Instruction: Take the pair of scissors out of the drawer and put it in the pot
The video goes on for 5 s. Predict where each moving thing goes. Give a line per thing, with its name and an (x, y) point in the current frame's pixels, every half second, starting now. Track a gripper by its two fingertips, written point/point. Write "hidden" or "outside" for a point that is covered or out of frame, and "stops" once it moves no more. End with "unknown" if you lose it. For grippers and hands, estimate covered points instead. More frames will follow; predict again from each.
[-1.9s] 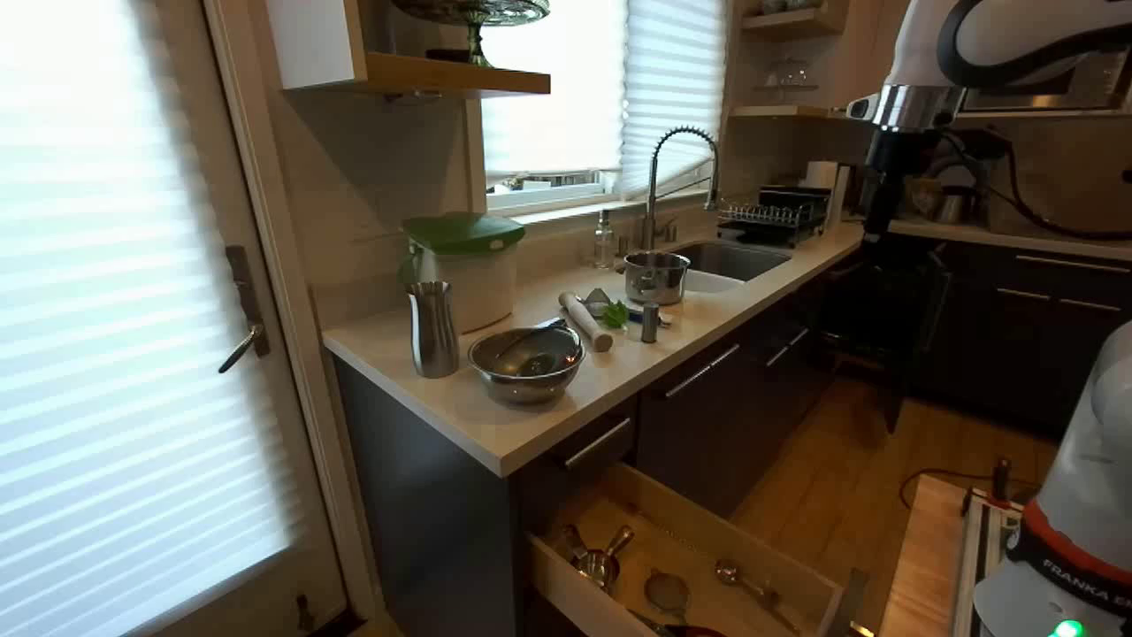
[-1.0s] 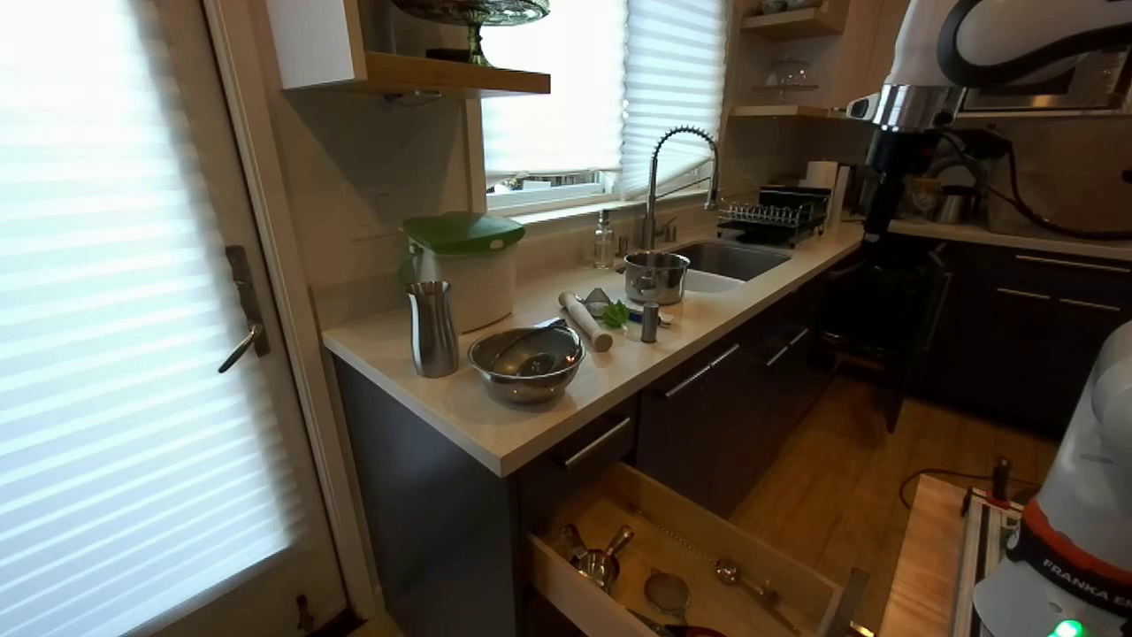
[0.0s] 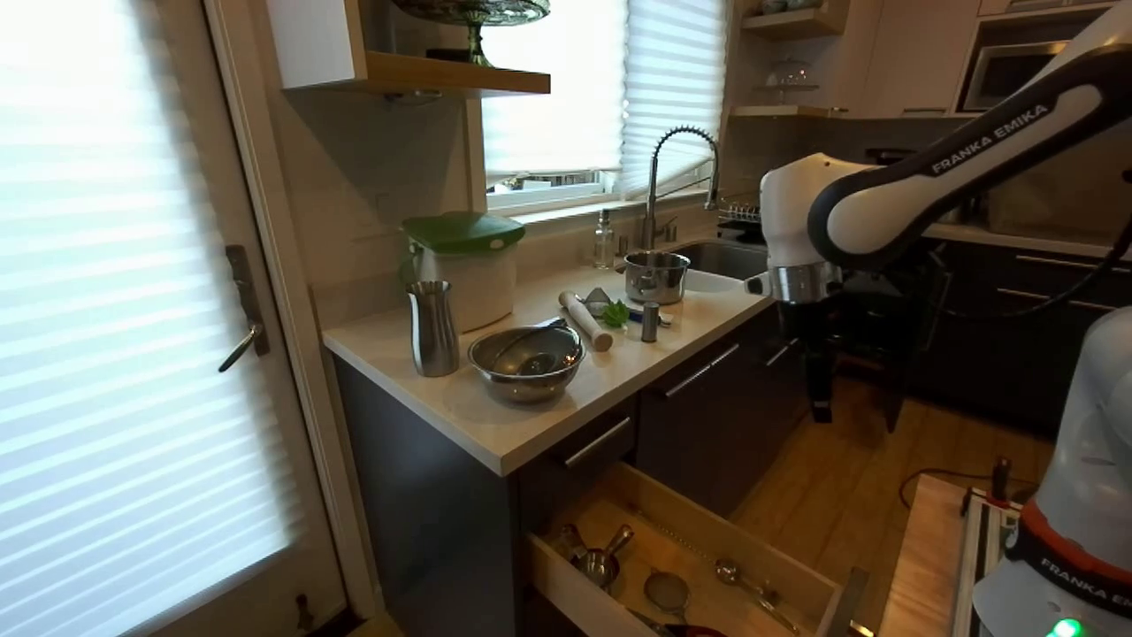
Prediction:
gripper: (819, 393)/(824, 420) (791, 425)/(777, 457) (777, 521)/(765, 564) (760, 528)/(749, 572) (716, 553)/(704, 601) (705, 585)/(690, 635) (699, 587)/(682, 627) (721, 587)/(703, 618) (723, 593)/(706, 620) (711, 603)/(699, 623) (707, 619)/outside

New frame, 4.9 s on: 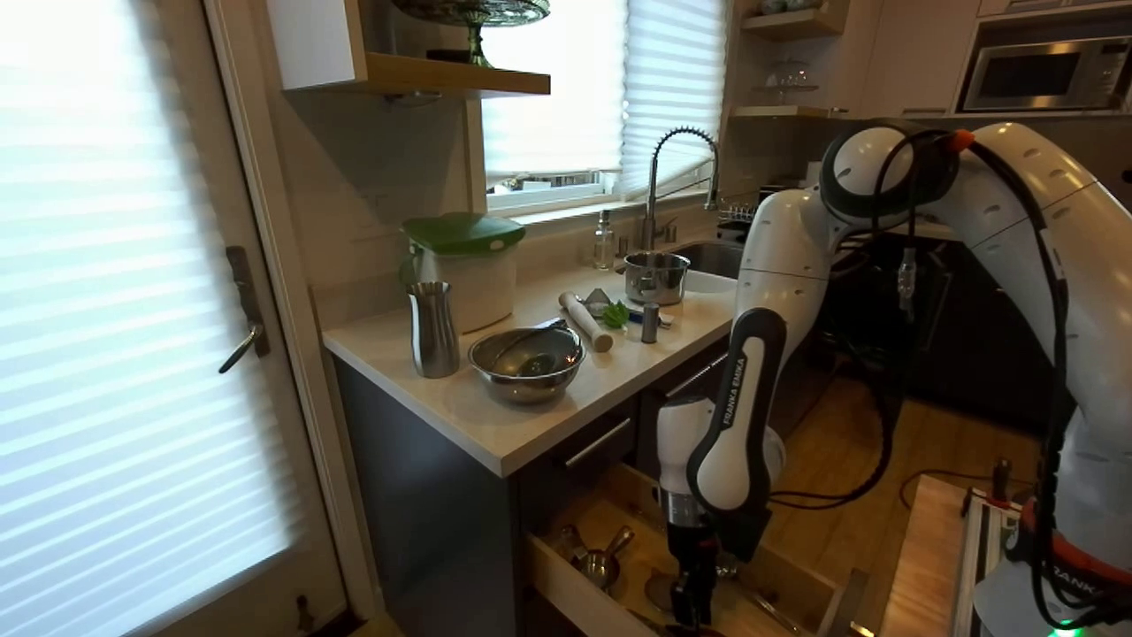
gripper: (706, 618)/outside (713, 619)/(705, 635) (718, 607)/outside (721, 607)/(711, 633) (722, 610)/(716, 631) (719, 619)/(715, 634) (718, 626)/(717, 630) (731, 624)/(730, 628) (750, 613)/(750, 618) (770, 566)/(771, 596) (723, 560)/(713, 609)

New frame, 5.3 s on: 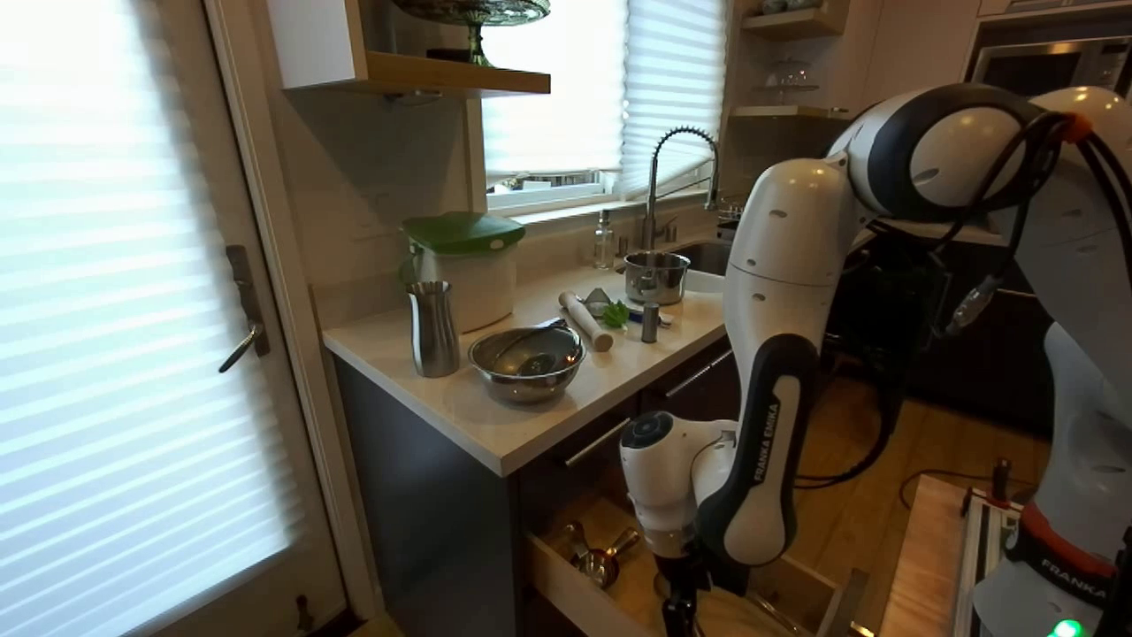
gripper: (704, 585)/outside (691, 588)/outside (701, 610)/outside (713, 617)/outside (736, 595)/outside (720, 594)/outside (725, 608)/outside (723, 591)/(688, 616) (698, 591)/(672, 608) (702, 619)/(672, 635) (700, 613)/(673, 628)

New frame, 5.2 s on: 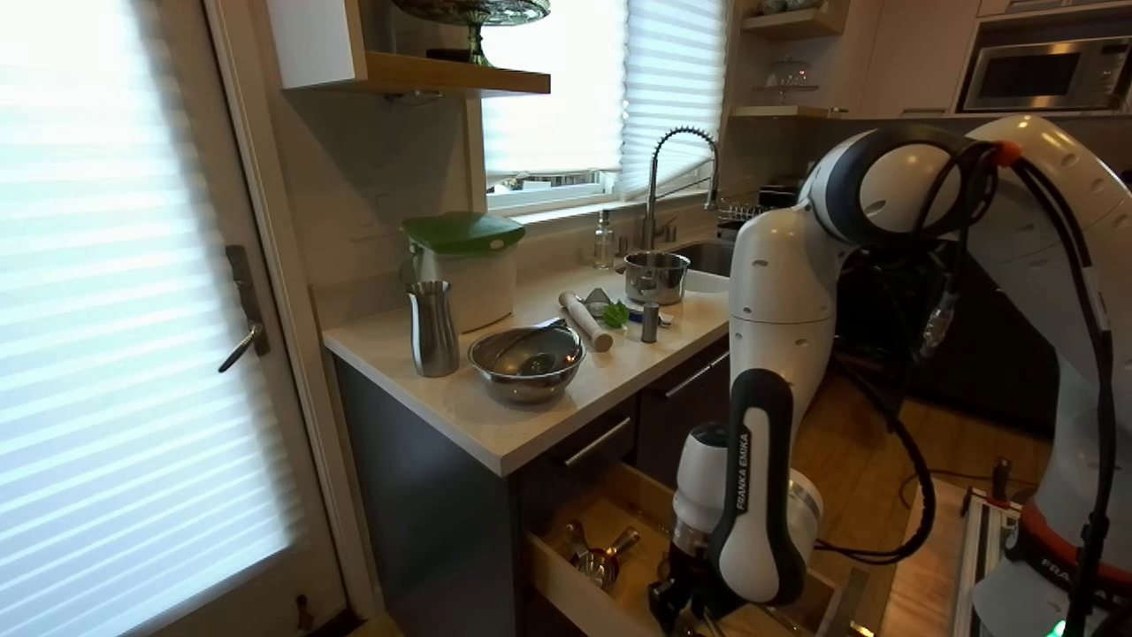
red-handled scissors: (702, 628) (698, 630) (697, 632) (709, 624) (731, 602) (721, 583) (697, 530) (691, 500) (693, 470) (705, 426) (721, 376)
gripper: (696, 611)/(669, 627) (690, 616)/(664, 632) (679, 620)/(668, 627) (701, 610)/(690, 618) (723, 561)/(711, 568) (706, 540)/(694, 545) (692, 485)/(678, 487) (696, 461)/(682, 461) (695, 438)/(681, 438) (731, 372)/(718, 369) (741, 353)/(727, 349)

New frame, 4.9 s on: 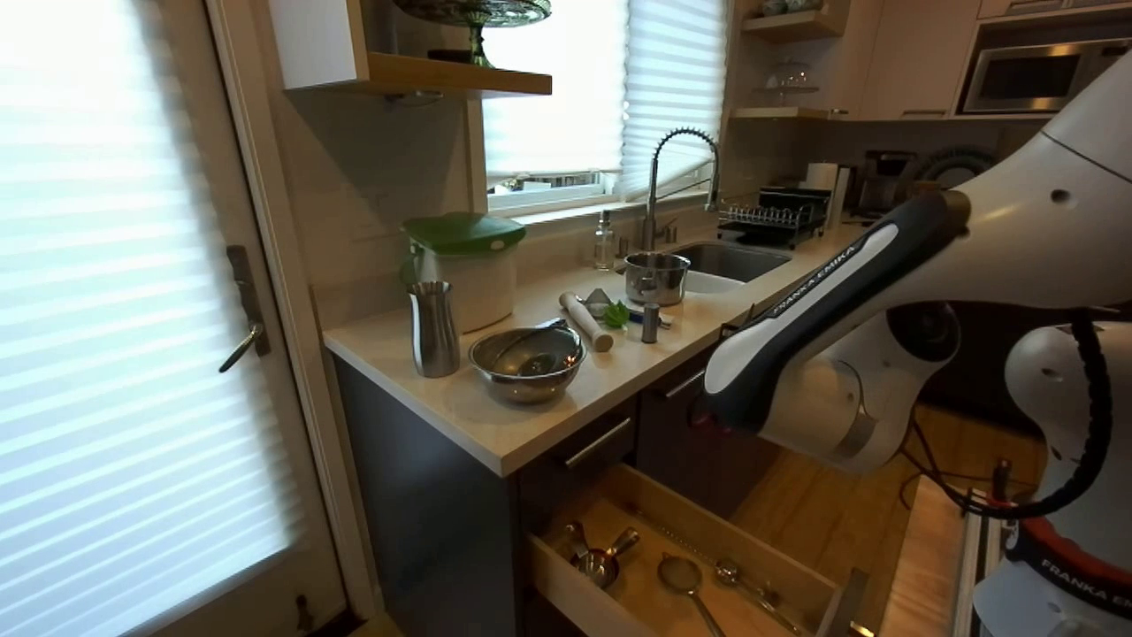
red-handled scissors: (718, 386) (726, 345) (727, 270) (745, 214) (754, 220) (754, 239) (750, 255) (738, 239) (738, 222) (737, 218) (734, 211)
gripper: (742, 354)/(728, 350) (751, 309)/(737, 304) (761, 240)/(751, 231) (784, 191)/(775, 181) (787, 193)/(778, 184) (784, 241)/(773, 235) (779, 240)/(769, 234) (760, 217)/(751, 211) (767, 206)/(759, 199) (765, 202)/(756, 196) (750, 202)/(742, 196)

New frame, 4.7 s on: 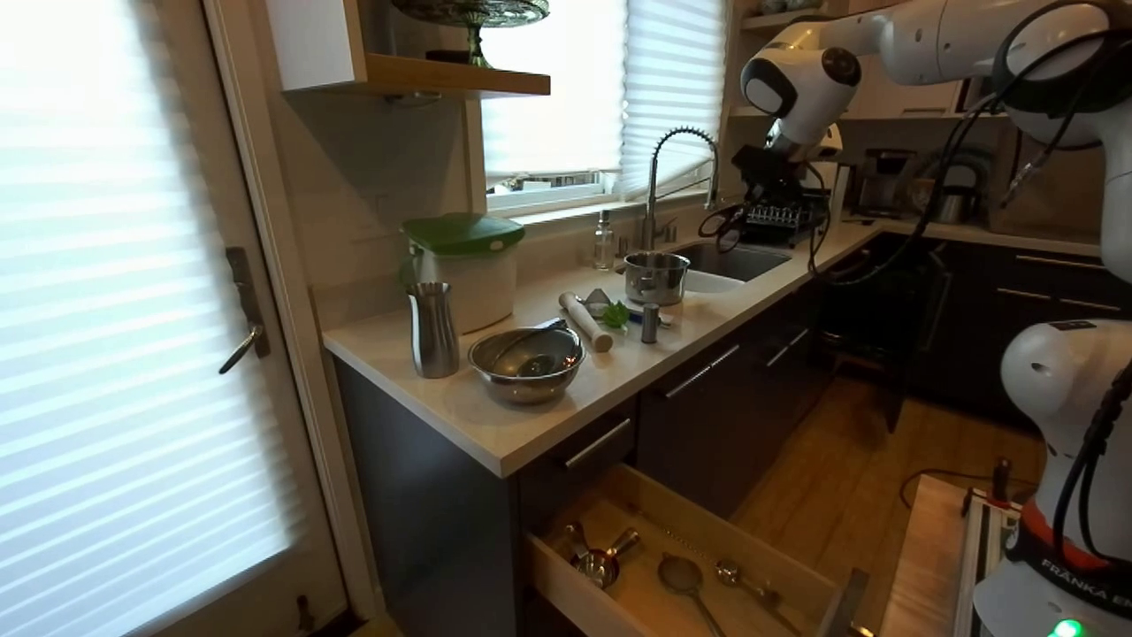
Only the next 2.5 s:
red-handled scissors: (734, 218) (734, 204) (727, 202) (702, 210) (677, 237) (665, 264)
gripper: (758, 203)/(749, 197) (758, 187)/(750, 182) (753, 189)/(745, 183) (717, 192)/(710, 186) (704, 220)/(698, 214) (703, 237)/(690, 225)

